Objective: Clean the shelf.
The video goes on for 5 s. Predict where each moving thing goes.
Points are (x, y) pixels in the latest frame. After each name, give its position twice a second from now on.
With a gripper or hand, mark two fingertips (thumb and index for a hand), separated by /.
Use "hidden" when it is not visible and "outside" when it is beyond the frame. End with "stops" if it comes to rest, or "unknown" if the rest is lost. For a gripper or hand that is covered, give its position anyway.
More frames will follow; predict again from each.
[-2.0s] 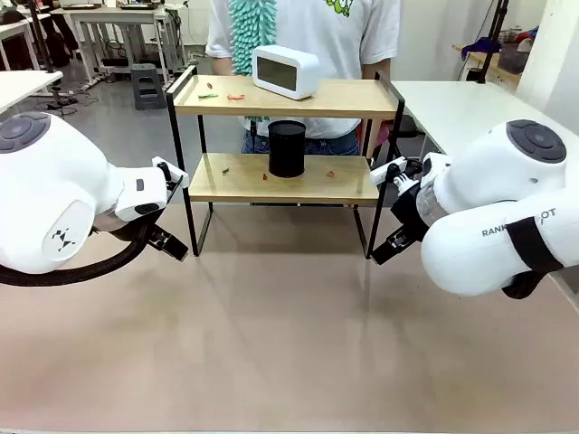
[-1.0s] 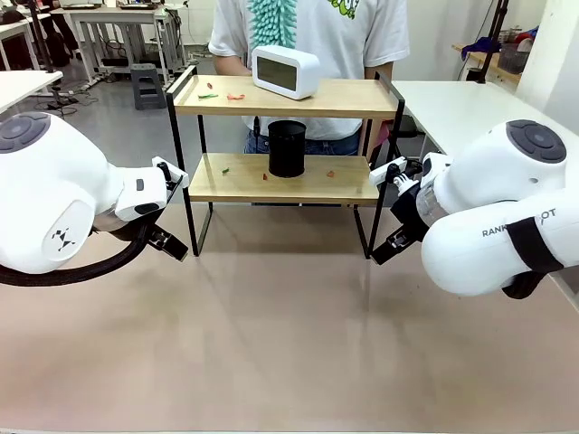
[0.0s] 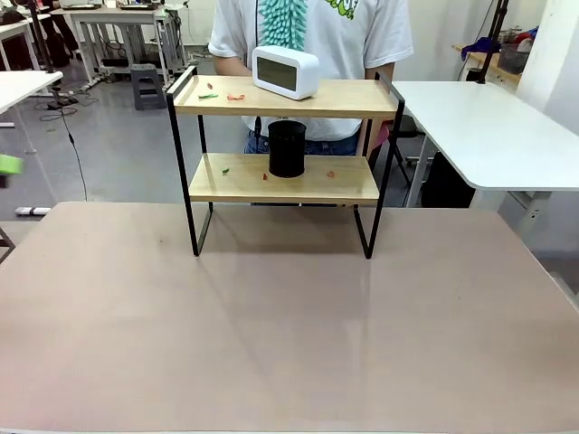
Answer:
teal microfiber duster: (283, 7) (245, 11) (158, 23) (125, 88) (126, 103) (125, 108) (125, 109) (124, 109) (124, 109) (123, 106) (122, 104)
hand on the left: (288, 78)/(284, 89) (256, 81)/(251, 93) (210, 81)/(201, 92) (193, 101)/(181, 117) (198, 109)/(185, 123) (199, 111)/(185, 126) (199, 111)/(185, 126) (199, 111)/(185, 127) (198, 116)/(184, 131) (193, 140)/(178, 152) (187, 165)/(172, 173)
robot's left gripper: (29, 174)/(21, 185) outside outside outside (9, 130)/(14, 173) (77, 102)/(75, 146) (91, 87)/(96, 134) (98, 98)/(101, 128) (105, 109)/(107, 126) (108, 121)/(108, 127) (102, 117)/(103, 123)

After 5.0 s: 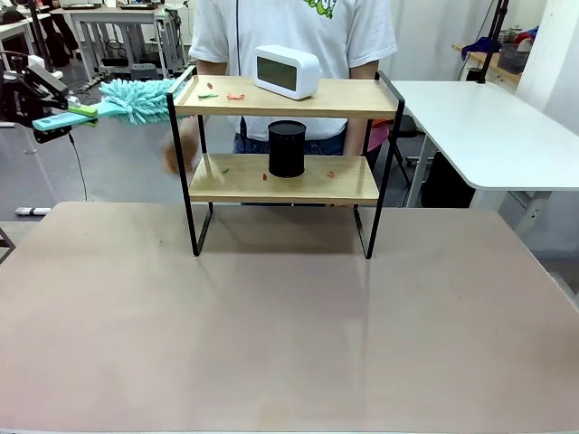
teal microfiber duster: (122, 104) (45, 96) (32, 215) (29, 205) (27, 199) (27, 199) (32, 173) (55, 82) (65, 66) (79, 51) (104, 54)
white digital clock: (285, 72) (285, 72) (285, 72) (285, 72) (283, 55) (277, 11) hidden (276, 2) hidden hidden hidden
hand on the left: (187, 165)/(172, 173) outside outside outside outside outside outside outside (225, 194)/(222, 205) (235, 194)/(231, 205) (243, 194)/(239, 205)
hand on the right: outside outside outside outside (285, 39)/(266, 46) (274, 18)/(269, 8) (261, 9)/(259, 0) (265, 15)/(265, 1) (274, 8)/(275, 0) (289, 2)/(294, 0) (297, 1)/(304, 0)
robot's left gripper: (102, 117)/(103, 123) outside outside outside outside outside outside outside (35, 97)/(31, 102) (23, 80)/(19, 85) (82, 85)/(76, 88)

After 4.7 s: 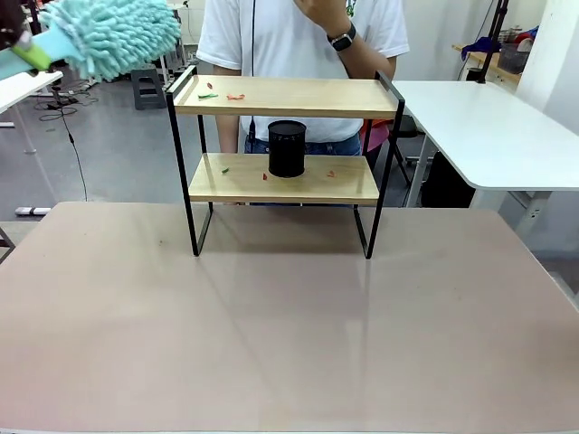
teal microfiber duster: (87, 40) (115, 63) (145, 78) (174, 88) (195, 95) (177, 82) (97, 71) (3, 88) (2, 121) (2, 97) (2, 99)
white digital clock: hidden hidden hidden hidden hidden hidden hidden hidden (304, 47) (295, 71) (295, 71)
green paper scrap: (208, 96) (208, 96) hidden hidden (301, 180) (300, 258) stops
pink paper scrap: (235, 97) (235, 97) (235, 97) (250, 106) (316, 177) (343, 272) stops
red paper scrap: (210, 86) (210, 86) (220, 87) (249, 97) (329, 178) (366, 316) stops
hand on the right: (296, 1)/(303, 0) (298, 2)/(305, 0) (299, 2)/(306, 0) (300, 2)/(306, 0) (301, 3)/(307, 0) (303, 3)/(308, 0) (305, 5)/(309, 0) (305, 8)/(311, 13) (297, 22)/(310, 43) (298, 73)/(309, 87) (306, 122)/(309, 131)
robot's left gripper: (45, 68)/(40, 72) (94, 94)/(88, 97) (117, 108)/(111, 110) (147, 118)/(141, 119) (140, 121)/(138, 123) (90, 112)/(93, 116) (7, 75)/(9, 80) outside outside outside outside

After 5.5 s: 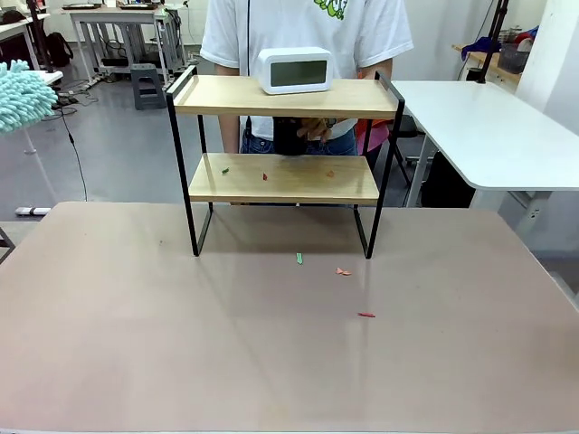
teal microfiber duster: (2, 99) (2, 116) (6, 156) (9, 197) (11, 216) (37, 228) (98, 224) (163, 195) (184, 181) (190, 178) (210, 179)
black mesh pen holder: (290, 128) (286, 15) (275, 14) (263, 13) (269, 10) (294, 5) (317, 3) (326, 5) (330, 5) (330, 5) (335, 5)
hand on the left: (246, 194)/(242, 205) (237, 194)/(233, 205) outside outside outside outside (250, 194)/(246, 205) (257, 194)/(254, 205) (260, 194)/(256, 205) stops
hand on the right: (299, 120)/(298, 134) (289, 4)/(284, 7) (277, 3)/(271, 7) (265, 2)/(258, 6) (270, 1)/(265, 4) (294, 1)/(288, 2) (316, 1)/(308, 5) (325, 3)/(316, 8) (328, 4)/(320, 10) (328, 4)/(319, 11) (333, 4)/(324, 10)
robot's left gripper: outside outside outside outside outside outside (15, 286)/(13, 288) (140, 231)/(135, 233) (173, 222)/(167, 223) (177, 215)/(171, 216) (199, 218)/(193, 218)

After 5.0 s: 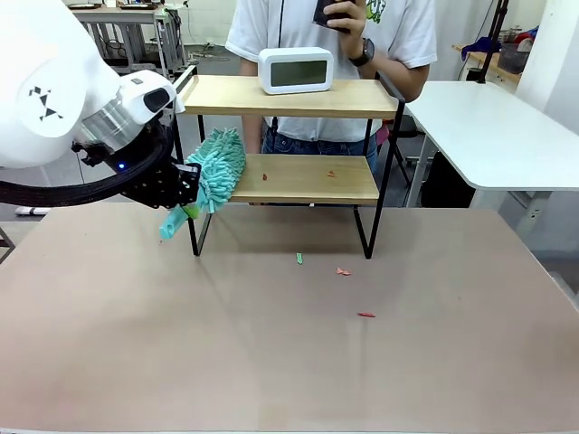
teal microfiber duster: (210, 179) (254, 179) (271, 196) (270, 225) (249, 236) (199, 221) (9, 127) (2, 152) (2, 146) (2, 146) (4, 101)
black mesh pen holder: (335, 5) (338, 5) (336, 4) (330, 3) (325, 3) (321, 4) (318, 6) (313, 11) hidden (287, 140) (282, 148)
red paper scrap: (264, 177) hidden hidden hidden (359, 276) stops
pink paper scrap: (330, 174) (330, 174) (349, 200) (381, 245) (400, 271) stops
hand on the right: (333, 4)/(324, 10) (337, 2)/(328, 8) (335, 2)/(327, 7) (329, 1)/(321, 5) (324, 1)/(316, 6) (320, 2)/(311, 8) (318, 5)/(309, 13) (318, 2)/(312, 5) (330, 95)/(321, 105) (297, 125)/(295, 132) (297, 129)/(295, 144)
robot's left gripper: (199, 218)/(193, 218) (237, 216)/(232, 217) (297, 219)/(291, 220) (286, 248)/(281, 248) (191, 262)/(189, 261) (137, 249)/(136, 249) outside outside outside outside outside

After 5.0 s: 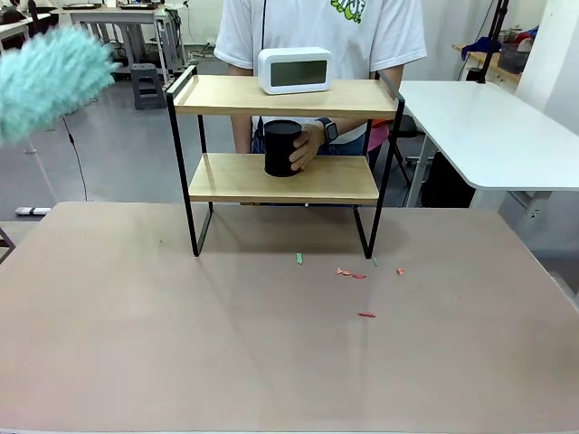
teal microfiber duster: (4, 101) (23, 32) (140, 108) (178, 151) (215, 193) (216, 186) (215, 185) (218, 184) (222, 184) (227, 186) (246, 190)
hand on the right: (297, 129)/(295, 144) (336, 149)/(332, 158) (369, 169)/(374, 182) outside outside outside outside outside outside outside outside
robot's left gripper: outside outside outside (23, 205)/(35, 213) (78, 213)/(86, 221) (87, 205)/(95, 213) (88, 202)/(95, 210) (90, 203)/(97, 211) (90, 203)/(97, 211) (69, 176)/(110, 224) (62, 160)/(100, 204)
robot's right gripper: outside (473, 83)/(472, 55) (448, 104)/(449, 78) (399, 121)/(403, 94) (337, 123)/(338, 82) (346, 174)/(356, 136) (350, 185)/(366, 144) (352, 183)/(354, 178) (352, 186)/(357, 174) (355, 185)/(357, 178) (360, 182)/(363, 176)

